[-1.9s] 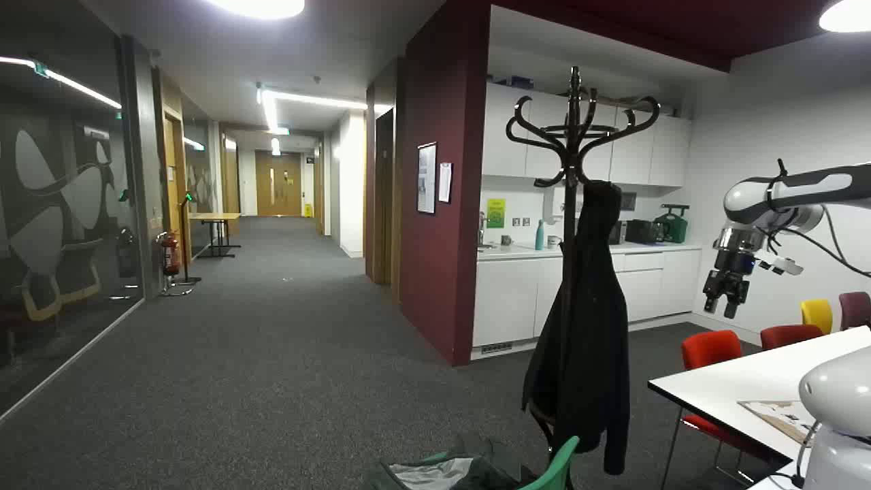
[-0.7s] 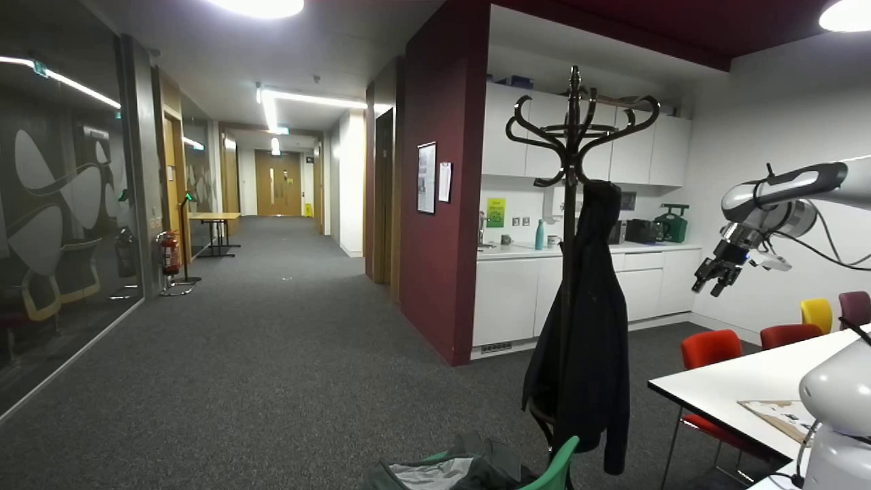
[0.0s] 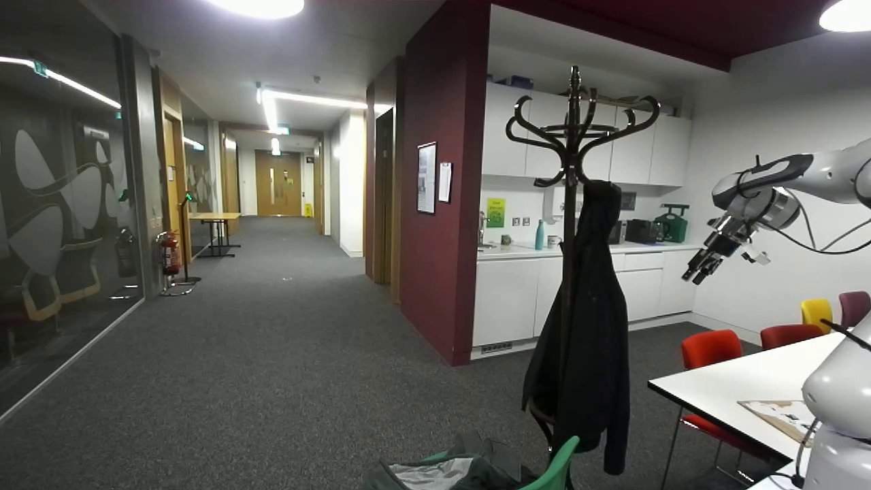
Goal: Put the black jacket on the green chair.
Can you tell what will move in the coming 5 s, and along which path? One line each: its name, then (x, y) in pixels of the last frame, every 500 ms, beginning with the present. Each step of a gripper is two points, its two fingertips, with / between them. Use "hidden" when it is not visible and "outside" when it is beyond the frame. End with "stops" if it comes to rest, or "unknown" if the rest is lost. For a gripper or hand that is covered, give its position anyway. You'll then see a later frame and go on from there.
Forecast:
gripper: (696, 283)/(686, 281) (683, 271)/(676, 273) (670, 253)/(661, 257) (662, 250)/(653, 254) (661, 244)/(651, 247) (651, 225)/(640, 229) (640, 228)/(629, 232) (640, 230)/(630, 234) (635, 224)/(624, 228) (622, 218)/(612, 222) (615, 220)/(611, 222)

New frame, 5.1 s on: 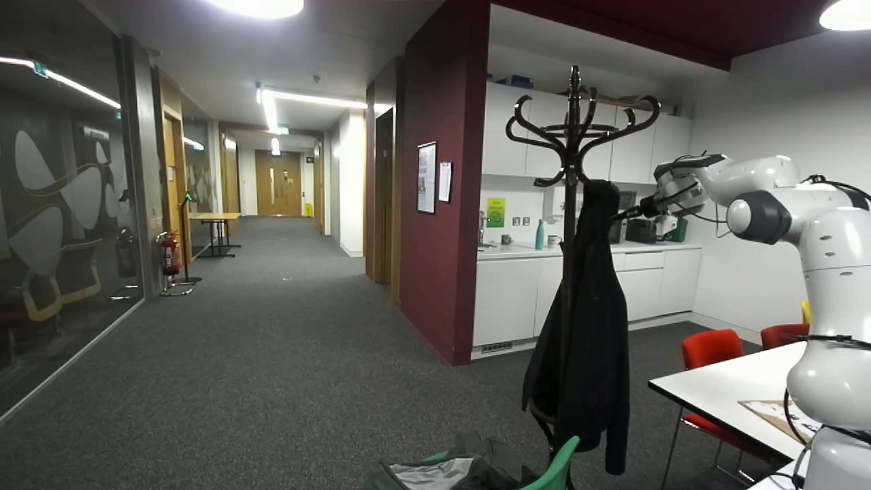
black jacket: (584, 328) (589, 323) (599, 319) (606, 323) (604, 327) (603, 331) (610, 335) (618, 339) (621, 342) (629, 346) (615, 362)
gripper: (614, 220)/(611, 221) (620, 207)/(620, 207) (629, 194)/(629, 194) (635, 193)/(634, 193) (630, 195)/(629, 195) (627, 192)/(626, 193) (642, 188)/(641, 188) (649, 189)/(648, 189) (652, 189)/(651, 189) (658, 187)/(657, 187) (639, 202)/(638, 202)

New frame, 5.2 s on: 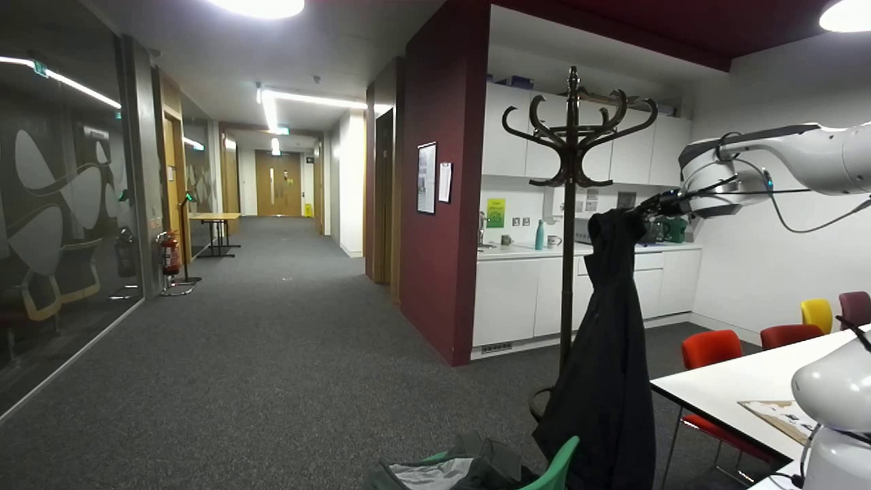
black jacket: (606, 372) (597, 377) (587, 382) (583, 384) (581, 387) (572, 391) (558, 394) (544, 396) (531, 397) (524, 399) (519, 404)
gripper: (627, 214)/(626, 214) (608, 230)/(608, 231) (597, 237)/(597, 237) (595, 239)/(595, 240) (594, 244)/(594, 245) (576, 260)/(577, 261) (554, 266)/(554, 266) (529, 267)/(530, 268) (510, 275)/(510, 275) (495, 282)/(495, 283) (484, 292)/(485, 293)

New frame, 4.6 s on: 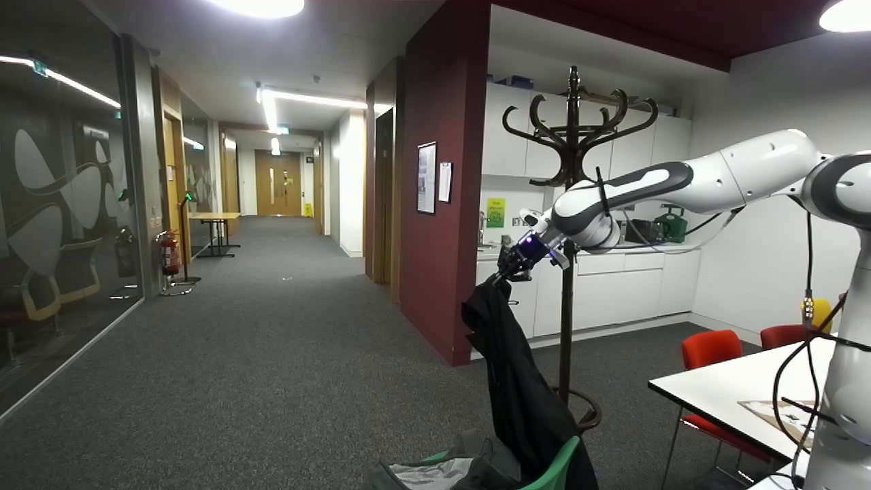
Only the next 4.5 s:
black jacket: (523, 400) (518, 405) (508, 431) (497, 455) (490, 468) stops
gripper: (492, 284)/(493, 285) (483, 294)/(483, 295) (479, 299)/(480, 300) (467, 274)/(479, 289) (465, 262)/(483, 285) (471, 248)/(487, 271) (498, 241)/(521, 262) (528, 258)/(561, 271) (534, 257)/(567, 270) (536, 253)/(566, 266)

